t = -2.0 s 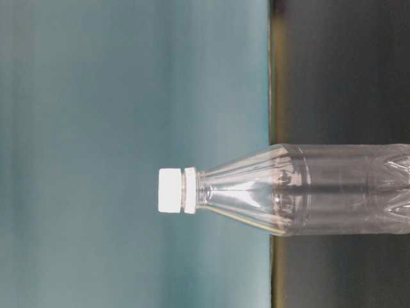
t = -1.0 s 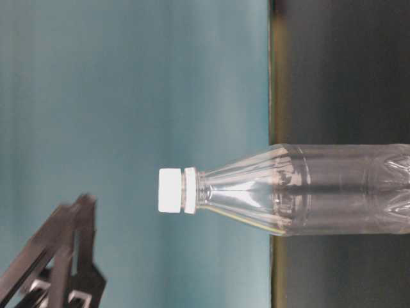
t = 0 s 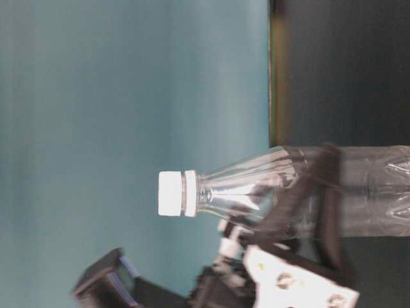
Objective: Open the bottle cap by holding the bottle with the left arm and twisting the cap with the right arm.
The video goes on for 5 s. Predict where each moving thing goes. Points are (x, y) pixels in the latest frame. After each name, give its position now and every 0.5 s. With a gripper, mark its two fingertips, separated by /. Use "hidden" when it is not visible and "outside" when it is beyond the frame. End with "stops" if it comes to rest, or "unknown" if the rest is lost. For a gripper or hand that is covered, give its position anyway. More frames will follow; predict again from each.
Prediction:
left gripper: outside outside outside (98, 49)/(59, 65) (122, 117)/(94, 158) (159, 170)/(141, 228) (175, 176)/(165, 217) (180, 186)/(177, 205) (177, 202)/(179, 192) (176, 209)/(180, 185) (176, 210)/(181, 184)
right gripper: (331, 146)/(307, 168) (402, 151)/(361, 164) (400, 153)/(364, 165) stops

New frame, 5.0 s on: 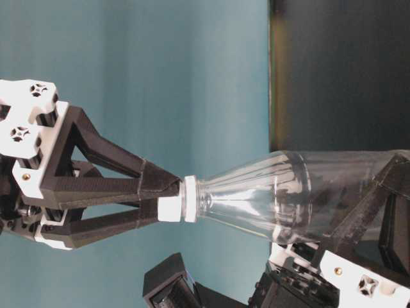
left gripper: (176, 210)/(181, 184) (136, 185)/(125, 197) (96, 160)/(68, 210) (144, 162)/(125, 224) (178, 172)/(170, 220) (180, 184)/(177, 206) (177, 197)/(178, 192) (174, 208)/(181, 180) (174, 208)/(184, 174) (176, 204)/(188, 165) (124, 185)/(125, 154)

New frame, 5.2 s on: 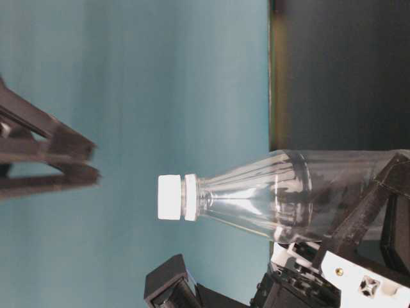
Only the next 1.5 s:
left gripper: (99, 177)/(95, 150) (97, 116)/(84, 96) (94, 55)/(73, 42) (92, 7)/(64, 0)

